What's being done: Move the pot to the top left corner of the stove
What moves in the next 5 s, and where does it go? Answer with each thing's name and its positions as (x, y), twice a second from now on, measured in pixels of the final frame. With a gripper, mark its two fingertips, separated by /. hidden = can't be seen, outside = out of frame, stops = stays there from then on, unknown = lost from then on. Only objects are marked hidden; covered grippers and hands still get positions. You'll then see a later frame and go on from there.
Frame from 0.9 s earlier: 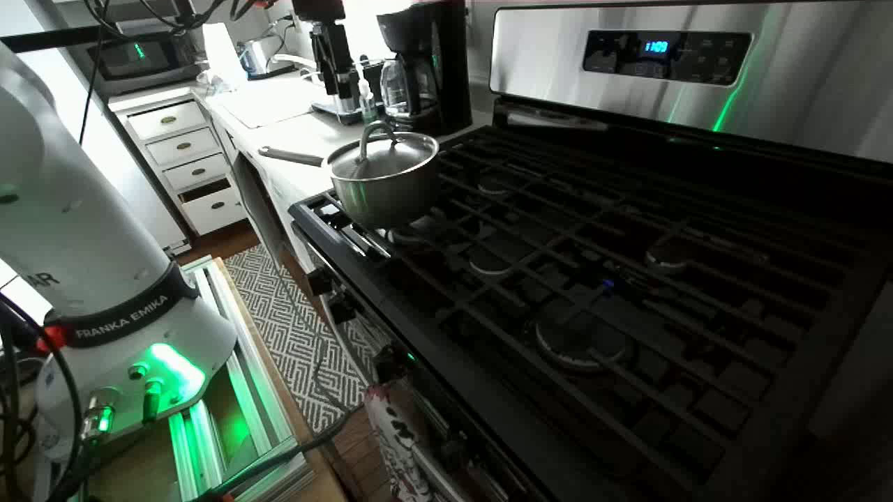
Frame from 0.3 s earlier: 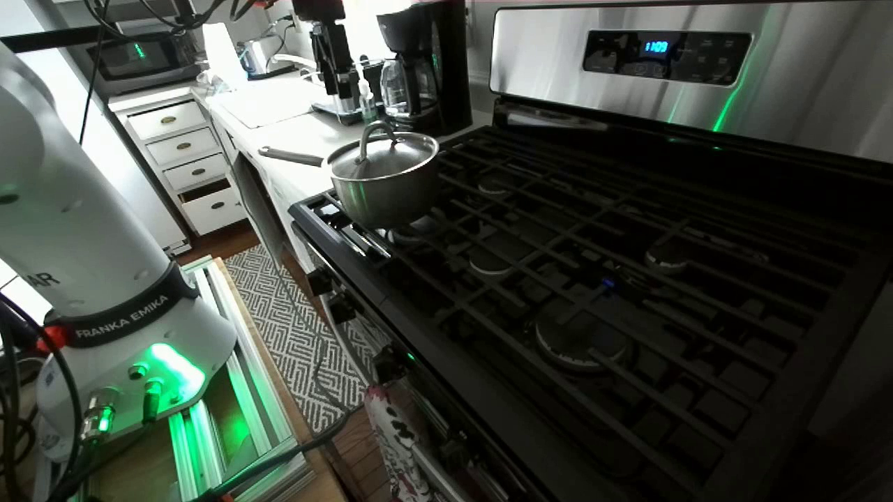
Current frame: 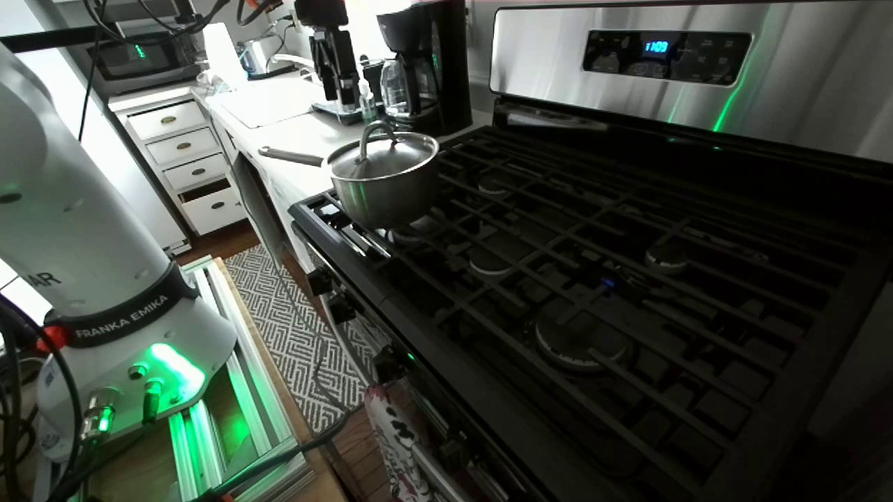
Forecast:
gripper: (349, 103)/(335, 100) (337, 120)/(319, 113) (302, 138)/(289, 129) (290, 154)/(281, 139) (291, 158)/(285, 144) (309, 165)/(306, 149) (316, 167)/(316, 154) (316, 169)/(319, 155) (317, 172)/(320, 161) (321, 173)/(323, 166) (325, 172)/(327, 166)

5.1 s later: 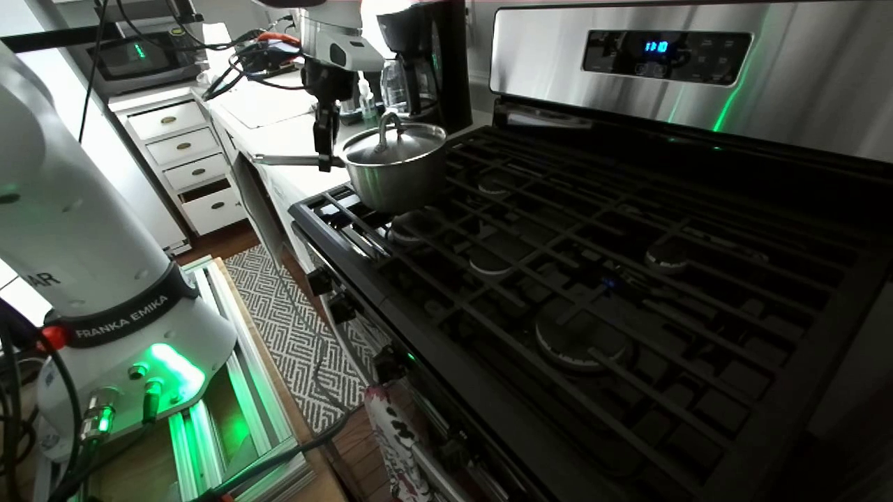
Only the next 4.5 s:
steel saucepan with lid: (391, 163) (398, 161) (406, 158) (418, 153) (430, 148) (440, 145) stops
gripper: (326, 172)/(328, 166) (339, 166)/(341, 160) (343, 167)/(344, 162) (354, 162)/(355, 157) (369, 157)/(369, 152) (381, 153)/(381, 148) (386, 151)/(385, 141) (390, 134)/(388, 119) (391, 76)/(388, 69) (395, 29)/(393, 32)

